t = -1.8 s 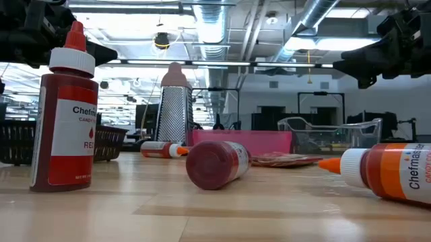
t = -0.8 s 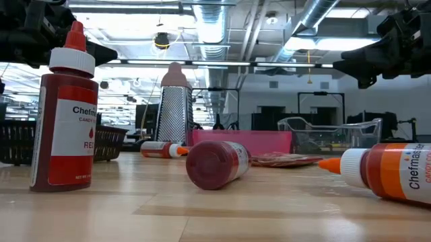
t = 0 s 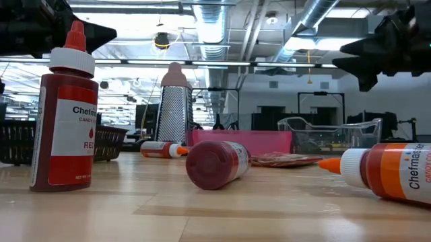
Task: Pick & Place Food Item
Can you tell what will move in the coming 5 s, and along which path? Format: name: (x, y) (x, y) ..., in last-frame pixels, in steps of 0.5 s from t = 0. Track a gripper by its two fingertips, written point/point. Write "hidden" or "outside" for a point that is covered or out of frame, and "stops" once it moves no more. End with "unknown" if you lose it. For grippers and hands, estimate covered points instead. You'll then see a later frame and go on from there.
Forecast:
robot's left gripper: (117, 34)/(117, 33) (113, 13)/(112, 12) (116, 16)/(116, 15) (131, 36)/(127, 31) (202, 68)/(202, 57) (216, 101)/(214, 110) (226, 124)/(217, 144) (238, 139)/(230, 157) (244, 149)/(236, 166) (239, 156)/(228, 172) (240, 159)/(228, 175)
robot's right gripper: (337, 50)/(331, 62) (349, 13)/(338, 28) (353, 22)/(340, 36) (350, 33)/(338, 47) (352, 32)/(340, 47) (352, 37)/(340, 51) stops

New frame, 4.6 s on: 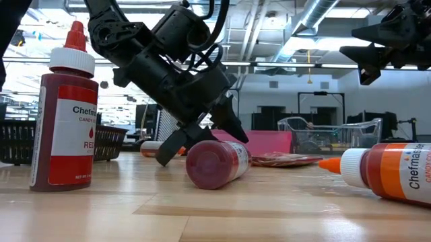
red snack packet: (286, 160) (286, 160) (288, 159) (289, 157) (288, 132) (281, 110) (272, 99) (262, 88) (254, 99) (246, 112) (236, 128)
robot's left gripper: (239, 156)/(228, 173) (240, 160)/(228, 176) (243, 165)/(236, 175) (251, 160)/(251, 160) (261, 109)/(261, 109) (260, 34)/(260, 34) (250, 31)/(250, 31) (256, 55)/(256, 55) (248, 69)/(248, 69) (244, 78)/(244, 78) (244, 73)/(253, 81)

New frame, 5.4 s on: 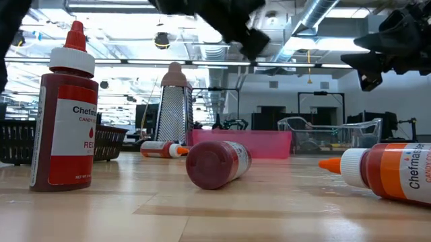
robot's left gripper: (251, 40)/(260, 48) (157, 34)/(157, 37) (142, 59)/(148, 63) (111, 103)/(115, 107) (99, 118)/(97, 122) (97, 120)/(102, 123) (99, 119)/(110, 122) (100, 128)/(114, 129) (97, 127)/(112, 129) (90, 137)/(105, 141) (94, 133)/(105, 135)
robot's right gripper: (353, 46)/(341, 59) (356, 38)/(344, 53) (354, 27)/(342, 42) (354, 28)/(342, 43) (354, 28)/(342, 43) (354, 34)/(343, 48) (354, 32)/(343, 47) (355, 27)/(343, 42) (355, 24)/(343, 37) (359, 18)/(345, 32) (366, 17)/(350, 32)

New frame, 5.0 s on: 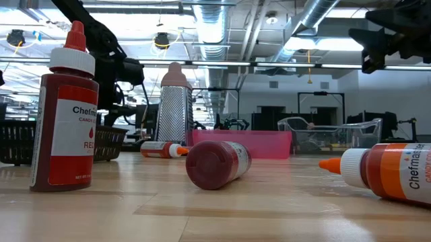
robot's left gripper: (94, 133)/(105, 135) (95, 132)/(107, 134) (107, 104)/(117, 106) (111, 107)/(125, 108) (79, 98)/(104, 107) (70, 122)/(95, 128) (77, 127)/(101, 131) (72, 141)/(98, 143) (77, 141)/(102, 142) stops
robot's right gripper: (366, 17)/(350, 32) (372, 14)/(354, 29) (362, 18)/(347, 30) (361, 23)/(347, 35) (361, 24)/(346, 37) (361, 27)/(346, 39) (361, 26)/(346, 38) (361, 27)/(346, 39) (361, 27)/(346, 39) (361, 27)/(346, 39) (360, 31)/(346, 43)

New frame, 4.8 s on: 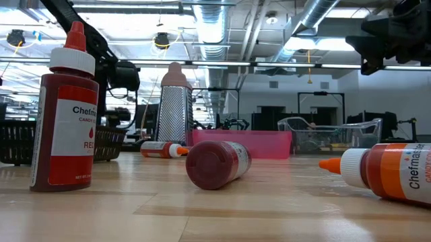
pale yellow bottle: hidden hidden hidden (106, 149) (106, 148) (107, 148) hidden hidden (109, 118) (106, 112) (102, 100)
robot's left gripper: (79, 141)/(104, 141) (72, 144)/(98, 144) (81, 147)/(106, 145) (85, 146)/(109, 143) (88, 145)/(104, 144) (96, 144)/(104, 144) (99, 141)/(103, 140) (92, 128)/(96, 128) (104, 118)/(105, 118) (105, 110)/(106, 110) (98, 98)/(101, 95)

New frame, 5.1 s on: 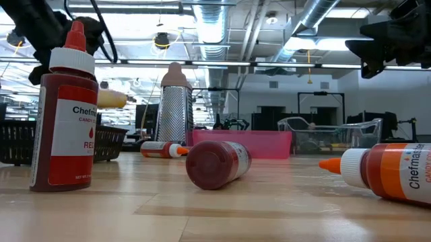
pale yellow bottle: (102, 98) (90, 116) hidden hidden hidden hidden hidden hidden hidden hidden hidden
robot's left gripper: (96, 101)/(100, 98) (82, 116)/(88, 114) (80, 127)/(86, 126) (77, 128)/(89, 126) (98, 96)/(107, 87) (92, 61)/(92, 38) outside outside outside outside outside
robot's right gripper: (359, 32)/(345, 45) (359, 33)/(345, 45) (359, 33)/(345, 45) (359, 33)/(346, 45) (359, 33)/(346, 45) (354, 30)/(342, 41) (352, 25)/(341, 37) (356, 23)/(344, 36) (357, 18)/(344, 32) stops

